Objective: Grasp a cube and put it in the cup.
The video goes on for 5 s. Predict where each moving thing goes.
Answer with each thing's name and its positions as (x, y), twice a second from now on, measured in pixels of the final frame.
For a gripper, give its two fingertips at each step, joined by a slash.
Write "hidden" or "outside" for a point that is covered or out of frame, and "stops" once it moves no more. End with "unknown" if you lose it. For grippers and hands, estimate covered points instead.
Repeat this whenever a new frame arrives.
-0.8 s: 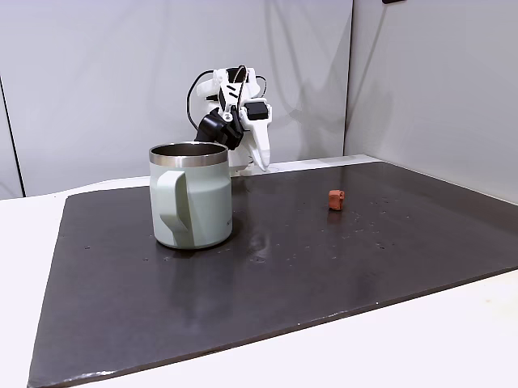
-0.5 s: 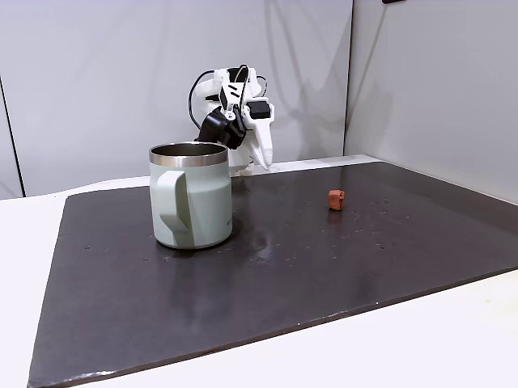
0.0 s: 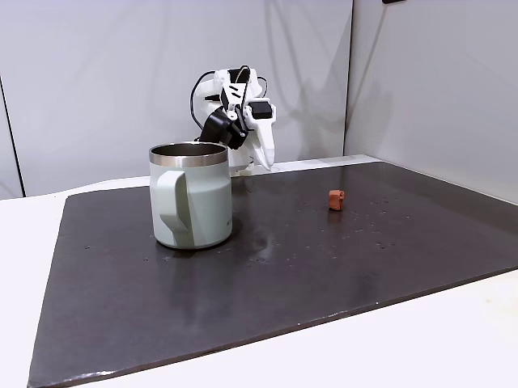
gripper: (265, 174)/(265, 174) (276, 137)/(277, 136) (300, 123)/(300, 123) (323, 135)/(323, 135) (332, 161)/(332, 161) (330, 166)/(339, 167) (327, 167)/(355, 173) (320, 193)/(347, 202) (320, 210)/(347, 220) (326, 210)/(344, 216) (327, 209)/(333, 211)

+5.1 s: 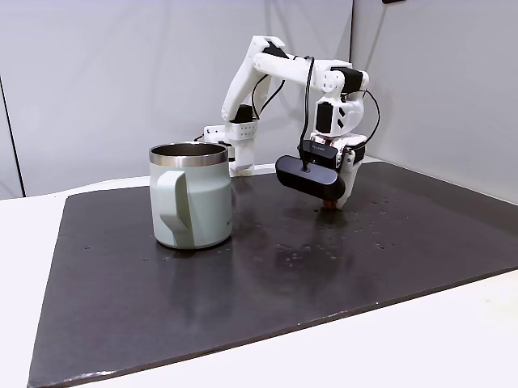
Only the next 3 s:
small red-orange cube: (330, 199) (342, 146) (335, 121) (267, 94) (207, 95) (183, 140) (190, 152)
gripper: (327, 208)/(333, 210) (335, 160)/(341, 160) (331, 132)/(336, 131) (270, 106)/(272, 103) (176, 110)/(177, 108) (167, 156)/(169, 155) (172, 160)/(176, 160)

